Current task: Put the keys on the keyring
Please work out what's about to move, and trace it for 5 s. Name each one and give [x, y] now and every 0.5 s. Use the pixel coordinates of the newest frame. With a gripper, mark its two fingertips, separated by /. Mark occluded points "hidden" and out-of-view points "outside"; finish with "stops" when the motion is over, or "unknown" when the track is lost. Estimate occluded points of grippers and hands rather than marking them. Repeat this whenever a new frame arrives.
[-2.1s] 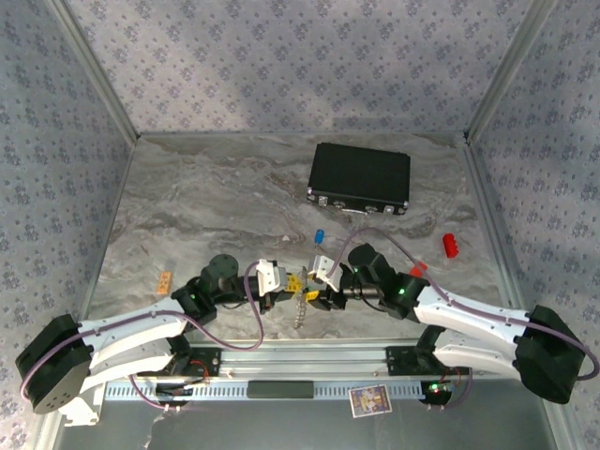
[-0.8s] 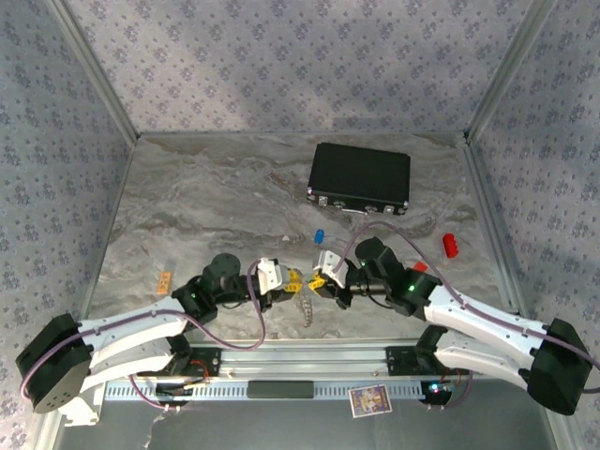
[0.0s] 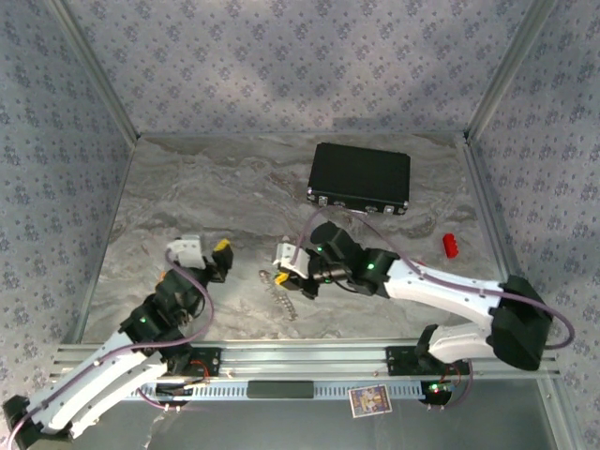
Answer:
metal keyring disc with small rings: [278, 294] [277, 288] [277, 284] [283, 285] [283, 284] [283, 284] [283, 284] [284, 284] [284, 282] [287, 282] [297, 292]
robot's left gripper: [205, 240]/[226, 241] [174, 248]/[195, 242] [190, 250]/[210, 246] [199, 251]/[219, 248] [211, 249]/[231, 247] [224, 250]/[243, 249] [225, 249]/[244, 247] [225, 249]/[244, 247] [224, 247]/[243, 246] [244, 245]/[259, 251] [278, 269]/[282, 278]
robot's right gripper: [277, 279]/[277, 278] [268, 275]/[268, 274] [308, 271]/[308, 270] [321, 272]/[322, 264] [310, 271]/[316, 263] [304, 292]/[312, 289] [306, 300]/[312, 298] [306, 298]/[310, 296] [307, 293]/[308, 293] [301, 268]/[301, 268] [299, 276]/[299, 276]

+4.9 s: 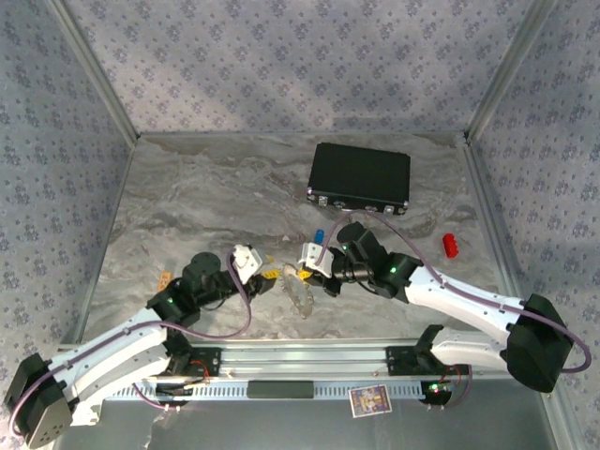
metal keyring disc with small rings: [297, 291] [296, 295] [295, 298] [295, 298] [293, 303] [294, 297] [297, 291] [298, 292] [299, 293] stops
robot's left gripper: [273, 261]/[279, 271] [289, 279]/[291, 285] [290, 282]/[292, 288] [290, 281]/[291, 287] [291, 285]/[291, 285] [289, 283]/[289, 283] [289, 283]/[289, 283] [290, 284]/[290, 284] [288, 279]/[290, 286] [277, 279]/[281, 289] [282, 283]/[285, 292]
robot's right gripper: [300, 274]/[300, 274] [296, 283]/[296, 283] [293, 284]/[293, 283] [293, 282]/[293, 282] [294, 289]/[295, 276] [303, 286]/[303, 277] [297, 286]/[297, 278] [296, 286]/[296, 278] [294, 284]/[294, 284] stops

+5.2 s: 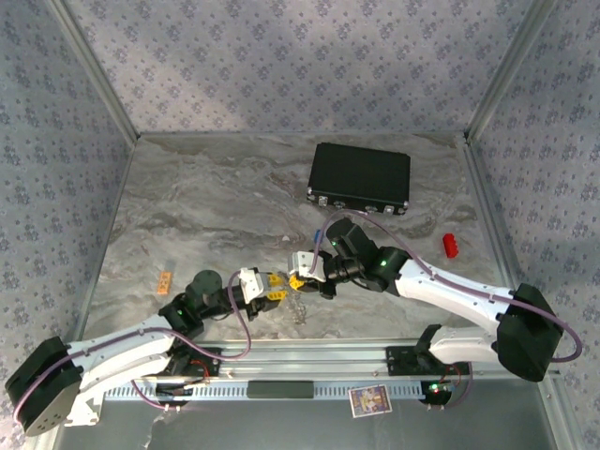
metal keyring disc with small rings: [293, 297] [293, 291] [292, 285] [298, 283] [279, 296] [275, 296] [277, 298] stops
green key: [287, 280] [290, 277] [293, 274] [293, 267] [279, 278] hidden hidden hidden hidden hidden hidden
robot's left gripper: [284, 283]/[287, 292] [287, 282]/[288, 287] [289, 276]/[289, 276] [290, 269]/[290, 269] [274, 279]/[274, 279] [270, 280]/[270, 280] [274, 282]/[274, 282] stops
robot's right gripper: [292, 284]/[291, 284] [290, 285]/[290, 285] [304, 278]/[305, 267] [309, 273]/[309, 264] [308, 274]/[309, 268] [288, 294]/[288, 289] [283, 290]/[283, 282] [282, 289]/[283, 279] [282, 290]/[282, 282] [282, 291]/[283, 283] [282, 285]/[282, 284]

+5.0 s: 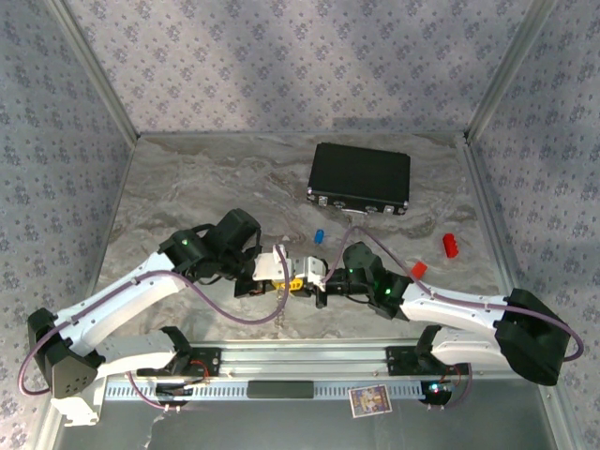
metal keyring disc with small rings: [280, 297] [280, 296] [285, 297] [290, 298] [291, 298] [289, 299] [294, 294] [294, 290] [287, 285] stops
green key: hidden [281, 277] [284, 276] [286, 275] [287, 275] [286, 276] [290, 273] [293, 270] hidden hidden hidden
robot's left gripper: [278, 284]/[278, 284] [273, 272]/[276, 287] [279, 275]/[283, 288] [285, 280]/[287, 288] [287, 282]/[288, 287] [288, 285]/[288, 285] [293, 275]/[293, 276] [290, 274]/[290, 274] [283, 274]/[283, 274] stops
robot's right gripper: [282, 285]/[282, 284] [285, 285]/[286, 285] [288, 285]/[288, 285] [289, 285]/[289, 285] [288, 284]/[288, 284] [289, 284]/[289, 284] [304, 277]/[309, 262] [320, 256]/[330, 249] [319, 248]/[331, 246] [314, 243]/[322, 243] [317, 243]/[321, 243]

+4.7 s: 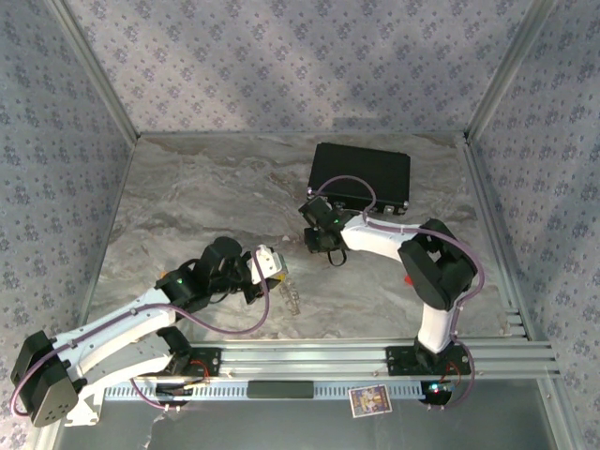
blue key: hidden hidden hidden hidden [301, 275] [295, 286] [293, 285] stops
robot's right gripper: [314, 242]/[321, 242] [319, 243]/[321, 243] [319, 240]/[320, 240] [316, 247]/[316, 246] [305, 275]/[305, 275] [295, 281]/[295, 280] [291, 277]/[291, 277] [295, 273]/[295, 273] [293, 276]/[299, 268] [302, 282]/[307, 264] [291, 284]/[292, 275]

